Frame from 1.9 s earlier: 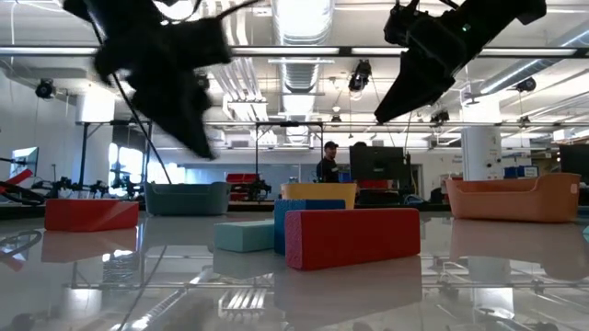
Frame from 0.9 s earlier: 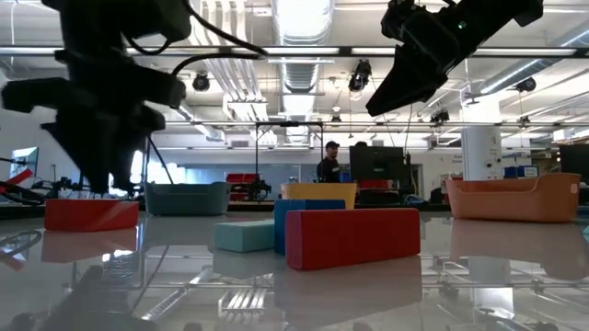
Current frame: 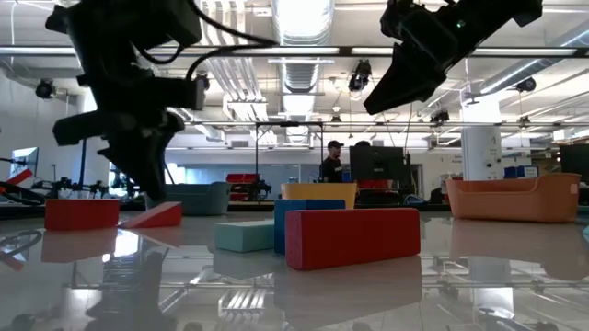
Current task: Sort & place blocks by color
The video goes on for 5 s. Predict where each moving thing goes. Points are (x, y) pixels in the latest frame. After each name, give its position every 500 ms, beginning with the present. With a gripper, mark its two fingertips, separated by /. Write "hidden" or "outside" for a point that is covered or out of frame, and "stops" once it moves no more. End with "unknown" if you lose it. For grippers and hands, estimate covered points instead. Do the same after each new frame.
red wedge block: (156, 216) (156, 216) (155, 216) (185, 195) (261, 119) (302, 39) (300, 15) (300, 11) (300, 9) (301, 11) (304, 14)
robot's left gripper: (159, 196)/(158, 196) (162, 188)/(164, 189) (159, 206)/(170, 210) (167, 216)/(171, 220) (289, 96)/(292, 94) (307, 36)/(309, 30) (305, 6)/outside outside (303, 4)/outside (303, 7)/outside (306, 2)/outside
robot's right gripper: (366, 107)/(368, 112) (364, 104)/(367, 110) (364, 104)/(367, 110) (364, 105)/(367, 111) (351, 85)/(353, 94) (315, 41)/(318, 50) (305, 16)/(306, 30) (300, 7)/(302, 20) (306, 19)/(308, 32) (319, 35)/(320, 45) (304, 17)/(305, 38)

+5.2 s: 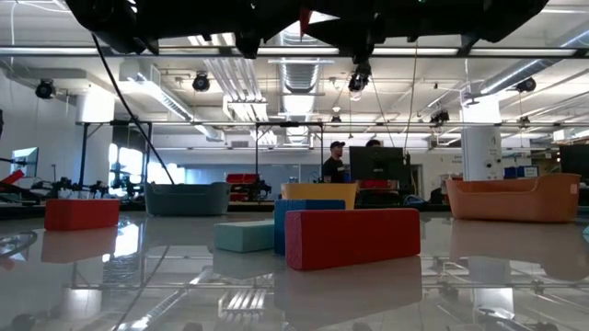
red wedge block: (305, 15) (305, 11) (304, 16) (321, 75) (322, 129) (317, 156) hidden hidden hidden hidden hidden
robot's left gripper: (309, 9)/outside (309, 4)/outside (310, 9)/outside (268, 37)/(268, 28) (225, 34)/(229, 26) (222, 33)/(225, 24) (224, 35)/(228, 27) (231, 51)/(235, 42) (239, 74)/(245, 63) (251, 110)/(258, 101) (272, 145)/(274, 141)
robot's right gripper: (303, 5)/(303, 28) (300, 8)/(301, 23) (299, 13)/(300, 20) (318, 83)/(320, 85) (327, 140)/(329, 139) (322, 176)/(323, 174) (319, 188)/(322, 185) (332, 125)/(335, 126) (361, 50)/(361, 57) (388, 55)/(387, 59) (392, 59)/(391, 63)

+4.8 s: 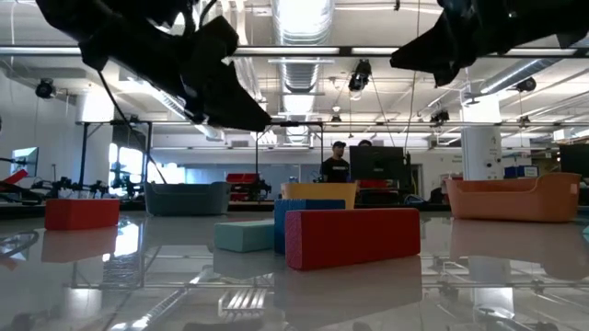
robot's left gripper: (261, 128)/(267, 122) (293, 162)/(291, 159) (291, 183)/(289, 183) (301, 198)/(298, 203) (303, 218)/(298, 223) (293, 201)/(292, 203) (201, 147)/(203, 153) (174, 164)/(179, 170) (177, 159)/(185, 165) (195, 145)/(204, 145) (229, 106)/(232, 102)
robot's right gripper: (391, 58)/(390, 62) (392, 60)/(391, 64) (393, 63)/(392, 66) (393, 64)/(392, 67) (393, 65)/(392, 68) (393, 65)/(392, 68) (393, 65)/(392, 69) (393, 65)/(392, 69) (393, 65)/(392, 69) (393, 65)/(392, 68) (409, 55)/(408, 61)

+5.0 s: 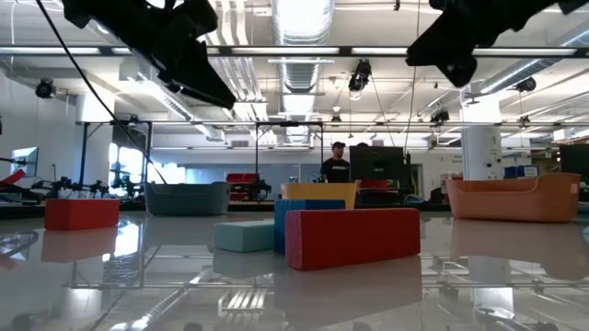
robot's left gripper: (229, 106)/(232, 102) (226, 87)/(230, 89) (223, 84)/(226, 86) stops
robot's right gripper: (409, 55)/(408, 61) (526, 95)/(530, 102) outside outside outside outside outside (482, 111)/(493, 113) (468, 142)/(476, 139) (479, 172)/(487, 164) (464, 161)/(475, 153)

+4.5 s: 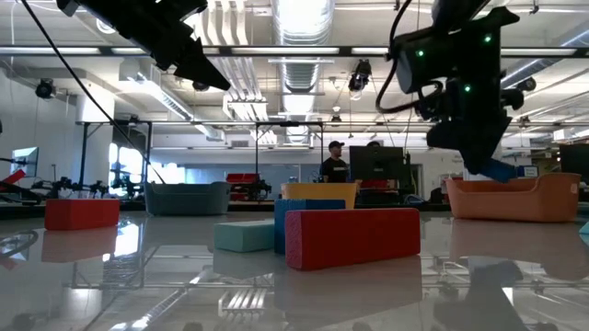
light teal rectangular block: (255, 235) (255, 235) (255, 235) (255, 235) (255, 235) (255, 235) (253, 236) (252, 222) (260, 114) (273, 25) (274, 10)
robot's left gripper: (222, 84)/(226, 87) (223, 84)/(227, 85) (220, 71)/(223, 63) (217, 65)/(220, 51) (217, 65)/(220, 52) (217, 65)/(220, 52) (217, 65)/(220, 52) (217, 65)/(220, 52) (226, 56)/(229, 43) (251, 37)/(255, 26) (272, 16)/outside
robot's right gripper: (479, 172)/(487, 164) (464, 161)/(475, 153) (417, 128)/(418, 128) (360, 94)/(349, 99) (363, 142)/(328, 149) (323, 188)/(281, 198) (311, 229)/(276, 234) (299, 224)/(285, 225) (291, 125)/(283, 129) (282, 14)/(277, 24) (279, 6)/(276, 16)

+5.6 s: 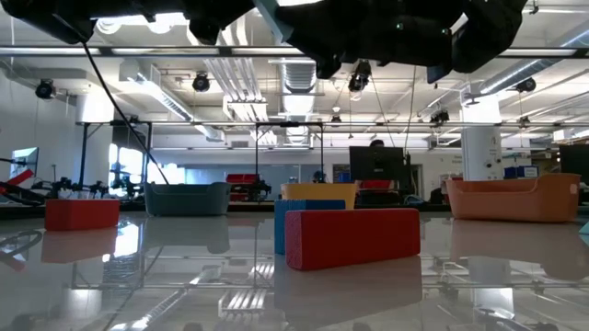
light teal rectangular block: (271, 13) (256, 44) (197, 147) (179, 177) hidden hidden hidden hidden hidden hidden hidden
light teal triangular block: (586, 229) (586, 229) (586, 229) (586, 229) (586, 229) (586, 229) (586, 229) (586, 229) (586, 229) (586, 230) (503, 189)
robot's left gripper: outside (271, 20)/(274, 13) (204, 134)/(212, 136) (181, 169)/(191, 172) (183, 164)/(198, 168) (204, 136)/(216, 137) (206, 132)/(217, 131) (211, 126)/(221, 127) (218, 115)/(228, 116) stops
robot's right gripper: (276, 19)/(274, 28) (274, 35)/(273, 48) (299, 91)/(309, 98) (303, 93)/(313, 100) (307, 100)/(317, 108) (346, 109)/(353, 131) (501, 152)/(512, 159) outside outside outside (497, 188)/(508, 189)

